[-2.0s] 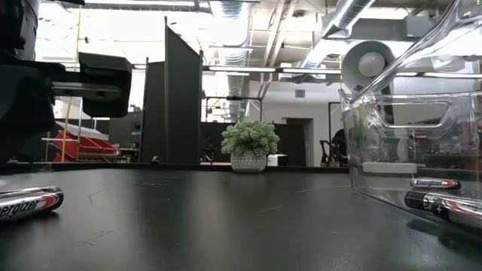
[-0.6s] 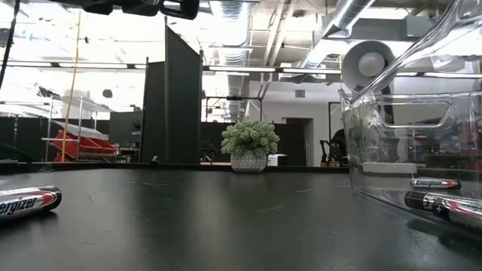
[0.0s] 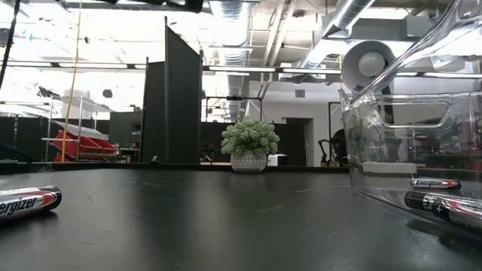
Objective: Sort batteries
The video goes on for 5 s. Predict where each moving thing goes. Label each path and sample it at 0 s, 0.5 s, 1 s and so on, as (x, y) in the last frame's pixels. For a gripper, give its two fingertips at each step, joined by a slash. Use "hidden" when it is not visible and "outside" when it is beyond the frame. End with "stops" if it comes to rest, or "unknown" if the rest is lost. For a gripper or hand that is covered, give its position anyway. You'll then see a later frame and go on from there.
clear plastic bin: (422, 126) (422, 126) (422, 126) (422, 126) (422, 126) (422, 126) (422, 126) (413, 126) stops
Energizer battery: (435, 184) (435, 184) (435, 184) (435, 184) (435, 184) (435, 184) (435, 183) (421, 184) stops

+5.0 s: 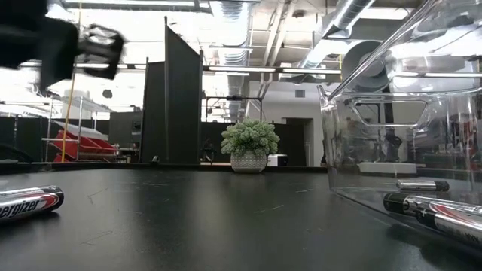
Energizer battery: (27, 203) (27, 203) (27, 203) (21, 201) (10, 198) hidden hidden hidden hidden hidden hidden
left gripper: (41, 92)/(0, 83) (56, 140)/(0, 135) (70, 189)/(0, 186) (58, 212)/(0, 209) (28, 218)/(0, 213) outside outside outside outside outside outside

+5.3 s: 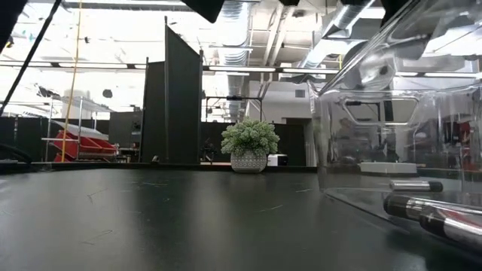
Energizer battery: (416, 186) (410, 185) (405, 184) stops
left gripper: outside outside outside outside (109, 15)/(104, 13) (102, 17)/(97, 15) (99, 24)/(94, 22) (101, 38)/(97, 36) (99, 46)/(94, 44) stops
right gripper: outside outside outside outside outside outside (304, 34)/(309, 31) (353, 45)/(357, 42) (363, 55)/(367, 51) (363, 61)/(367, 57) (362, 66)/(366, 62)

